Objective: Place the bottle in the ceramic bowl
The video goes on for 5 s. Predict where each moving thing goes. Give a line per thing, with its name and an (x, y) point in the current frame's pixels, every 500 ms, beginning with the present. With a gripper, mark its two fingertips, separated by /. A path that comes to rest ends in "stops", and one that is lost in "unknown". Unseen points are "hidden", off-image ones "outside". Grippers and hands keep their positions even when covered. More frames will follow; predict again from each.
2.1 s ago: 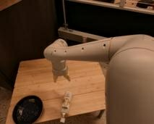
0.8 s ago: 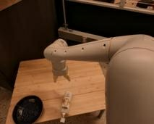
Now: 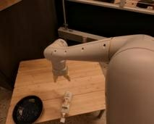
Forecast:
robot's right gripper: (54, 80)/(69, 79) (54, 80)/(69, 79) (54, 80)/(69, 79) (54, 80)/(69, 79) (59, 80)/(73, 81) (62, 83)/(76, 86) (62, 86)/(76, 89) (59, 90)/(73, 93) (60, 93)/(73, 96) (62, 93)/(75, 97) (61, 94)/(74, 98)

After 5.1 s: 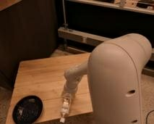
clear plastic bottle with white cap: (66, 106) (65, 106) (65, 105) (65, 104) (64, 99) (59, 96) (53, 95) (47, 94) (44, 96) (43, 97) (42, 97)
robot's right gripper: (61, 94)/(74, 98) (60, 95)/(73, 98) (62, 96)/(69, 98) (65, 94)/(66, 95) (68, 89)/(69, 89) (62, 85)/(63, 86) (57, 85)/(58, 85) (52, 85)/(53, 85) (49, 87)/(50, 88) (48, 87)/(49, 88) (46, 87)/(47, 87)

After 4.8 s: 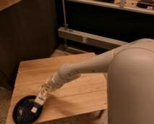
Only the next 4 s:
clear plastic bottle with white cap: (42, 97) (42, 97) (41, 98) (38, 100) (35, 102) (32, 106) (31, 107) (31, 106) (28, 105)
robot's right gripper: (46, 87)/(47, 88) (46, 87)/(46, 87) (45, 87)/(46, 87) (42, 88)/(43, 89) (39, 91)/(40, 91) (34, 94)/(37, 95) (28, 94)/(41, 97) (27, 92)/(43, 97) (27, 92)/(43, 97)

